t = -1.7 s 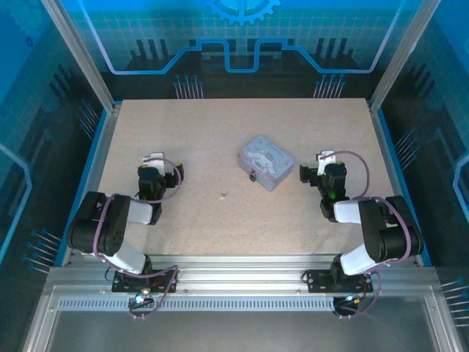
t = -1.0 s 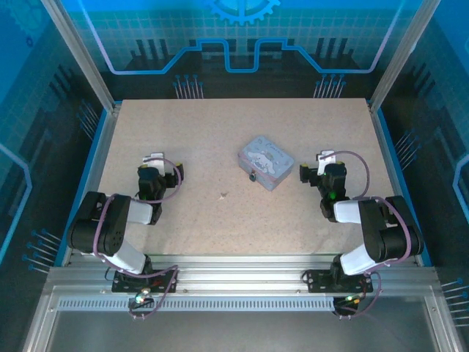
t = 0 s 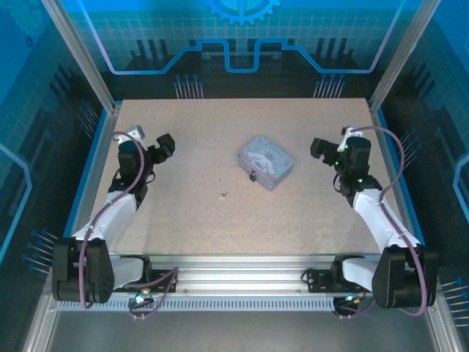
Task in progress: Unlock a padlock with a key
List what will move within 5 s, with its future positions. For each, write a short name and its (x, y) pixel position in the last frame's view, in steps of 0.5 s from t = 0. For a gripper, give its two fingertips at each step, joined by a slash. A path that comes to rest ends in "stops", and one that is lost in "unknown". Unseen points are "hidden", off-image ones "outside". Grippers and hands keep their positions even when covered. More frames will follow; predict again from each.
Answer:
light blue tin box: (266, 163) (266, 163) (266, 163) (268, 165) (271, 169) (268, 169) (259, 167) (250, 164) stops
small teal padlock: (253, 177) (253, 177) (253, 177) (257, 181) (262, 186) (262, 188) (255, 185) (248, 183) stops
robot's left gripper: (141, 144)/(164, 135) (179, 150)/(199, 142) (228, 142)/(246, 138) (243, 150)/(259, 147) (245, 161)/(260, 159) (239, 167)/(253, 165) (221, 166)/(236, 163) (219, 167)/(235, 163) (207, 167)/(223, 162) (209, 193)/(222, 191) (218, 191)/(227, 190)
robot's right gripper: (321, 140)/(345, 149) (305, 156)/(322, 168) (294, 178)/(311, 188) (293, 183)/(310, 194) (291, 172)/(304, 181) (279, 164)/(291, 170) (260, 159)/(273, 164) (258, 158)/(272, 163) (264, 157)/(280, 162) (271, 184)/(287, 185) (268, 203)/(283, 203)

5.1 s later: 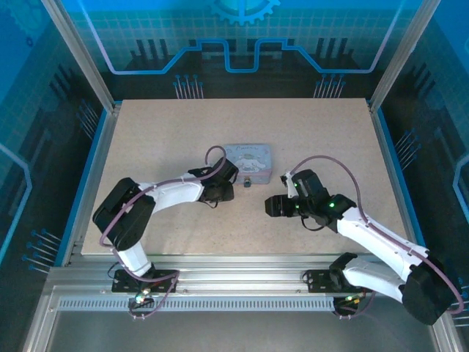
small silver keys on a ring: hidden hidden hidden (239, 188) (252, 188) (258, 189) (261, 190) (263, 190) (269, 181) (272, 173) (273, 170)
robot's left gripper: (218, 191)/(226, 190) (219, 191)/(224, 190) (221, 191)/(221, 191) (228, 181)/(228, 181) (253, 175)/(253, 175) (261, 179)/(261, 179) (263, 179)/(263, 179) (261, 179)/(267, 179) (251, 173)/(259, 173) (261, 171)/(264, 171) (264, 171)/(266, 171)
robot's right gripper: (268, 203)/(283, 203) (269, 201)/(284, 201) (270, 201)/(286, 201) (267, 199)/(280, 199) (263, 194)/(269, 193) (260, 191)/(265, 189) (262, 188)/(263, 188) (263, 188)/(263, 188) (272, 179)/(272, 179) (272, 172)/(272, 172) (273, 170)/(273, 170)

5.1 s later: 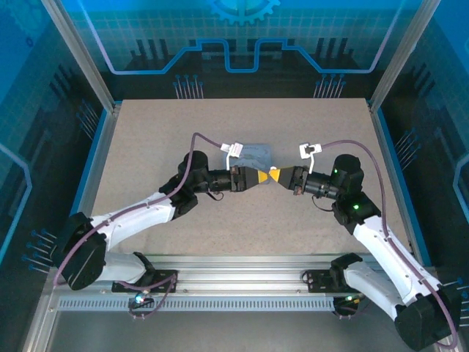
small silver keys on a ring: (273, 170) (271, 173) (270, 174) (271, 179) (267, 180) (264, 184) (266, 187) (269, 187) (269, 187) (270, 186) (270, 171)
robot's left gripper: (264, 172)/(266, 172) (265, 172)/(267, 172) (266, 172)/(267, 172) (266, 175)/(266, 175) (264, 174)/(264, 174) (261, 175)/(261, 175) (261, 183)/(261, 183) (264, 182)/(264, 182) (264, 183)/(264, 183) (250, 174)/(260, 177) (229, 164)/(245, 159)
robot's right gripper: (273, 169)/(273, 169) (271, 173)/(271, 173) (271, 173)/(271, 173) (272, 177)/(272, 177) (277, 182)/(283, 181) (275, 184)/(282, 182) (274, 178)/(277, 177) (272, 182)/(273, 180) (271, 184)/(271, 184) (271, 185)/(271, 185) (277, 164)/(277, 164)

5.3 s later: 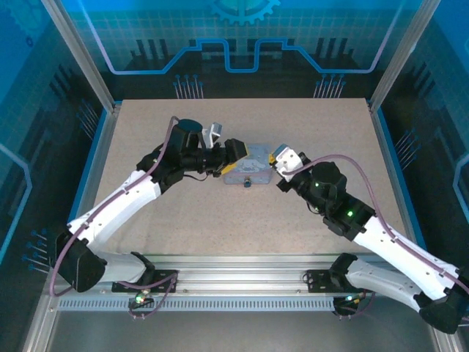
small silver keys on a ring: (270, 163) (264, 161) (263, 162) (262, 162) (258, 163) (249, 165) (248, 169) (255, 170) (261, 169) stops
robot's left gripper: (234, 159)/(247, 150) (257, 151)/(265, 142) (261, 148)/(264, 144) (263, 145)/(263, 145) (257, 147)/(257, 147) (246, 150)/(246, 150) (246, 156)/(246, 156) (253, 157)/(253, 157) (260, 154)/(260, 154) (261, 151)/(261, 151) (258, 152)/(263, 151)
robot's right gripper: (274, 152)/(274, 152) (269, 155)/(270, 154) (268, 157)/(268, 157) (267, 157)/(267, 156) (267, 164)/(279, 152) (282, 162)/(310, 154) (280, 167)/(297, 169) (274, 165)/(280, 168) (269, 162)/(271, 163) (266, 165)/(266, 165) (265, 166)/(266, 166)

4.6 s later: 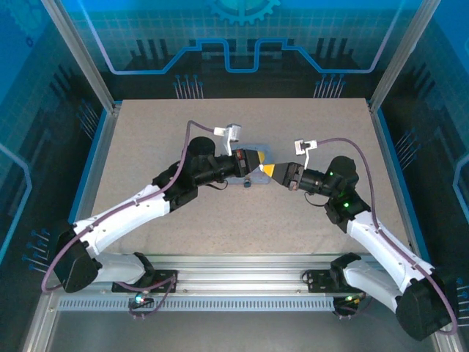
robot's left gripper: (261, 151)/(261, 151) (255, 152)/(261, 152) (248, 160)/(256, 158) (256, 164)/(261, 164) (259, 166)/(261, 166) (259, 169)/(259, 169) (260, 163)/(260, 163) stops

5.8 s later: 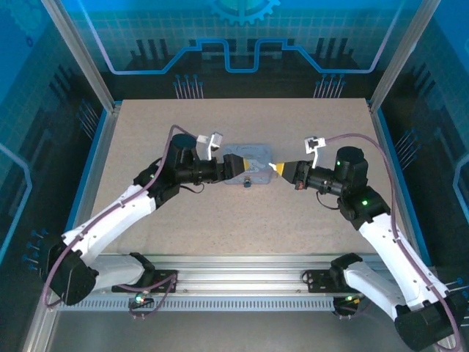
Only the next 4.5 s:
robot's left gripper: (233, 165)/(247, 162) (207, 173)/(229, 169) (210, 160)/(232, 154) (217, 155)/(237, 149) (220, 155)/(239, 150) (211, 159)/(231, 153) (220, 184)/(241, 183) (234, 186)/(254, 188) (239, 182)/(260, 186) (246, 182)/(264, 188)
robot's right gripper: (279, 163)/(279, 163) (297, 158)/(298, 158) (298, 152)/(298, 152) (284, 160)/(284, 160) (279, 171)/(279, 171) (287, 165)/(288, 165) (287, 154)/(288, 154) (286, 157)/(287, 157) stops

